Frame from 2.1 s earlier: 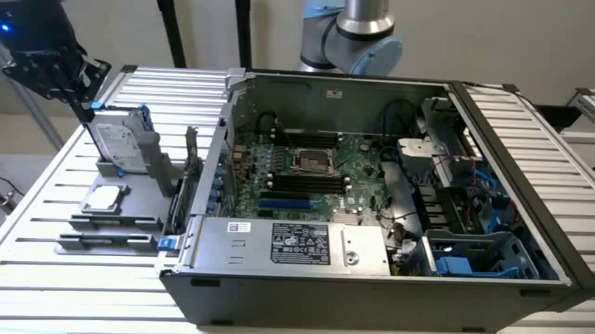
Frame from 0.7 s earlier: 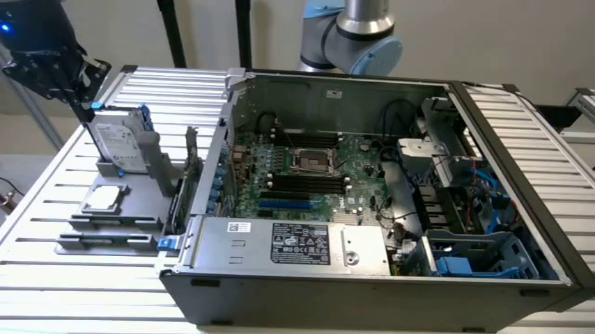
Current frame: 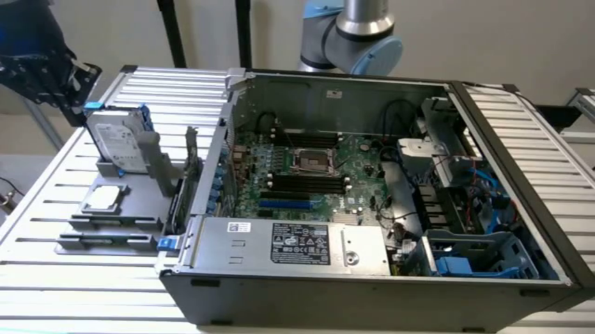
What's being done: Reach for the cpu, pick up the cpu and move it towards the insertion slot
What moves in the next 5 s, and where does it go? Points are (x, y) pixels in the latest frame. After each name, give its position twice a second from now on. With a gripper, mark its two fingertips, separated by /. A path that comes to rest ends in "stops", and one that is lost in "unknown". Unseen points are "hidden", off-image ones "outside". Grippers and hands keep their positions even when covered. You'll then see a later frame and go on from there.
gripper: (86, 126)/(85, 126) (76, 132)/(75, 132) (70, 138)/(69, 138) (69, 139)/(69, 139) (76, 139)/(62, 138) (83, 139)/(55, 138) (89, 141)/(50, 139) (93, 144)/(50, 142) (96, 148)/(53, 146) (98, 152)/(56, 150) (100, 156)/(58, 154)

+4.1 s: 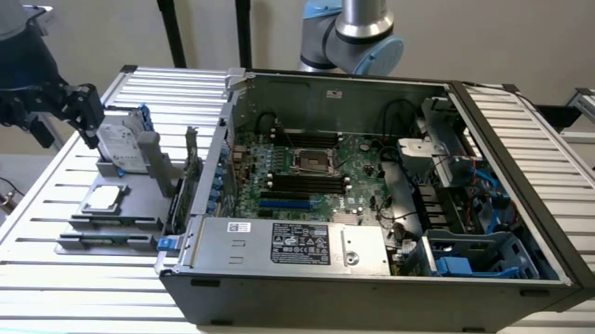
gripper: (96, 149)/(53, 147) (98, 153)/(56, 151) (100, 156)/(59, 155) (102, 160)/(61, 158) (104, 164)/(64, 162) (106, 167)/(66, 166) (108, 170)/(69, 169) (109, 174)/(71, 172) (111, 177)/(73, 176) (113, 180)/(76, 179) (114, 183)/(78, 182)

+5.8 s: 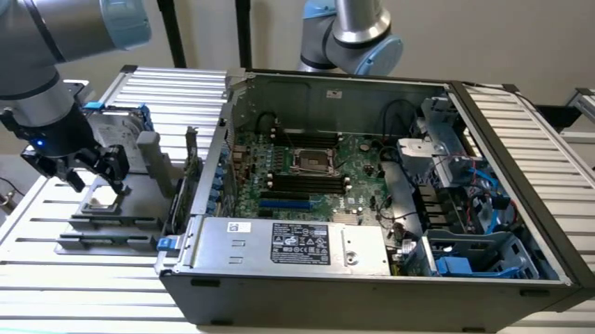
gripper: (117, 189)/(81, 188) (119, 192)/(84, 191) (119, 192)/(84, 191) (118, 193)/(83, 192) (120, 194)/(84, 193) (120, 194)/(84, 193) (120, 195)/(85, 194) (120, 196)/(85, 195) (120, 196)/(86, 195) stops

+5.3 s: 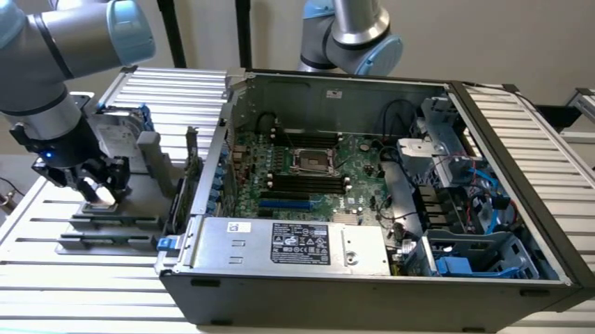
square silver CPU: (105, 197) (105, 196) (104, 193) (99, 186) (93, 178) (88, 170) (89, 160) (90, 149) (91, 139) (93, 128) (102, 117)
gripper: (117, 197)/(92, 196) (117, 197)/(92, 196) (117, 195)/(91, 194) (113, 190)/(86, 189) (109, 183)/(81, 182) (106, 176)/(78, 175) (105, 169)/(75, 168) (105, 161)/(74, 159) (107, 152)/(75, 151) (113, 142)/(80, 141) (123, 132)/(89, 130)

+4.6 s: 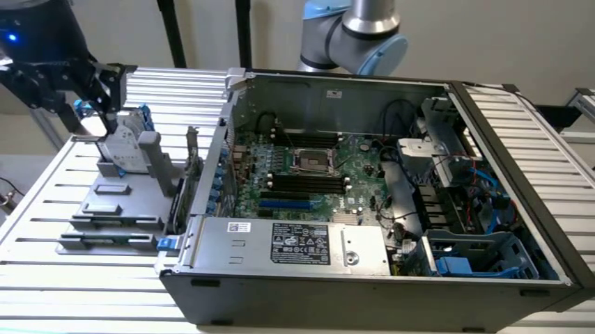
square silver CPU: (93, 126) (104, 115) (116, 107) (129, 102) (145, 99) (164, 98) (183, 98) (203, 97) (220, 98) (236, 98) (252, 98)
gripper: (114, 140)/(81, 139) (125, 130)/(91, 128) (138, 122)/(104, 120) (153, 115)/(118, 113) (169, 113)/(135, 111) (186, 113)/(152, 111) (203, 112)/(169, 110) (220, 112)/(186, 110) (236, 113)/(203, 111) (252, 114)/(220, 112) (269, 115)/(237, 113)

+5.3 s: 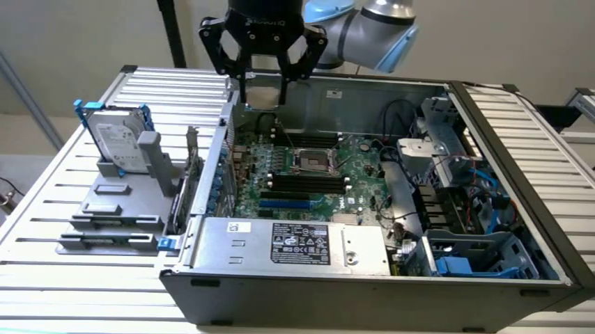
square silver CPU: (262, 98) (282, 97) (296, 95) (309, 93) (317, 89) (323, 87) (325, 86) stops
gripper: (279, 115)/(247, 113) (294, 114)/(263, 113) (307, 112)/(277, 110) (319, 109)/(290, 107) (328, 105)/(300, 104) (333, 100)/(306, 99) (337, 98)/(310, 96) stops

